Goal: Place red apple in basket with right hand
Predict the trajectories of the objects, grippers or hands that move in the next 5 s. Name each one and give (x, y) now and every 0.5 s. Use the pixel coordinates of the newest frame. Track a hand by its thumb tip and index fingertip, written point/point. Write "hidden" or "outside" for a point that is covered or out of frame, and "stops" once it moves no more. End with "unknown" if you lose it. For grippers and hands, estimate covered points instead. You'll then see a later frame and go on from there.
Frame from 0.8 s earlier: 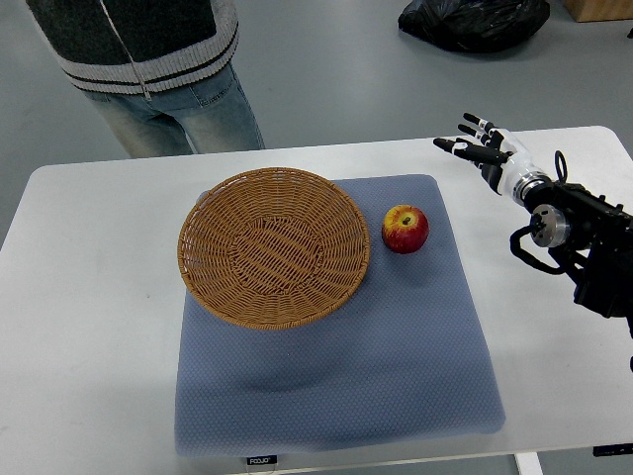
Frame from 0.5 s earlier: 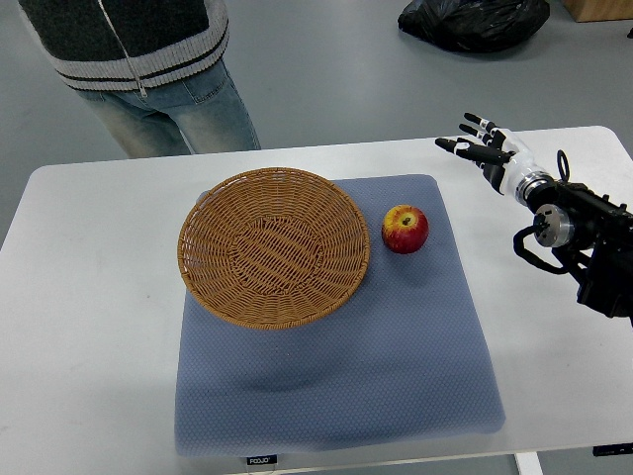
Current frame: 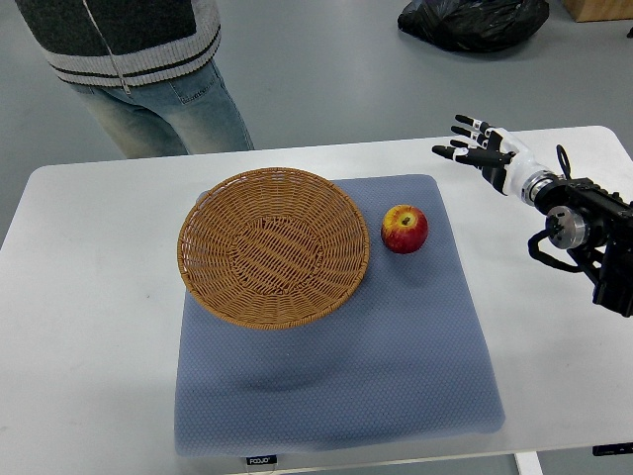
red apple: (405, 229) (405, 229) (405, 229) (405, 229) (405, 229) (404, 227) (386, 222) (311, 221) (257, 225) (276, 243) (278, 246)
white and black robot hand: (433, 149)/(456, 118) (423, 171)/(428, 125) (416, 198)/(401, 142) (421, 235)/(384, 182) (424, 253)/(381, 203) (416, 256)/(377, 210) (390, 249)/(360, 214) (320, 250)/(282, 217) (270, 254)/(226, 224) (293, 266)/(241, 233) (265, 237)/(208, 184)
human hand on the left: outside outside outside outside outside outside outside outside (165, 16)/(153, 23) (78, 10)/(66, 16) outside
human hand on the right: outside outside outside outside outside outside outside outside (229, 13)/(221, 23) (150, 14)/(141, 23) (48, 6)/(39, 14)

